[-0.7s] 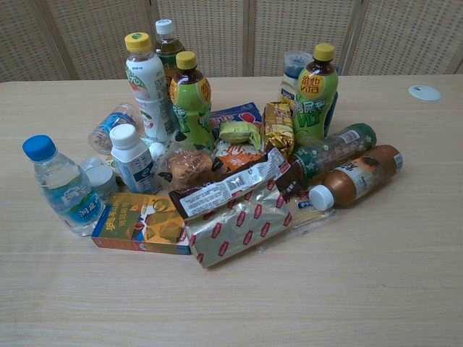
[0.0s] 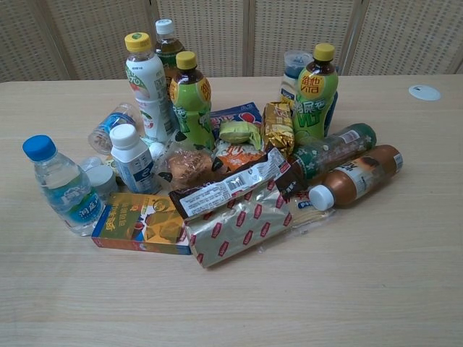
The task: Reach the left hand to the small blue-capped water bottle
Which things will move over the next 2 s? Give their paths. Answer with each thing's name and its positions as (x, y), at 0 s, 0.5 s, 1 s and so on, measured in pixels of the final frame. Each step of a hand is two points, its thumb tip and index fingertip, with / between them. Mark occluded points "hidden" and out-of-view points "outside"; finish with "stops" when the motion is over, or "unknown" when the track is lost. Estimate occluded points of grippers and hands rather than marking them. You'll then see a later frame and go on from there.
blue-capped clear water bottle: (66, 189) (66, 189) (62, 192) (50, 170) (18, 61)
left robot hand: outside (50, 215)/(54, 114) (63, 207)/(58, 151) (54, 185)/(44, 132) outside

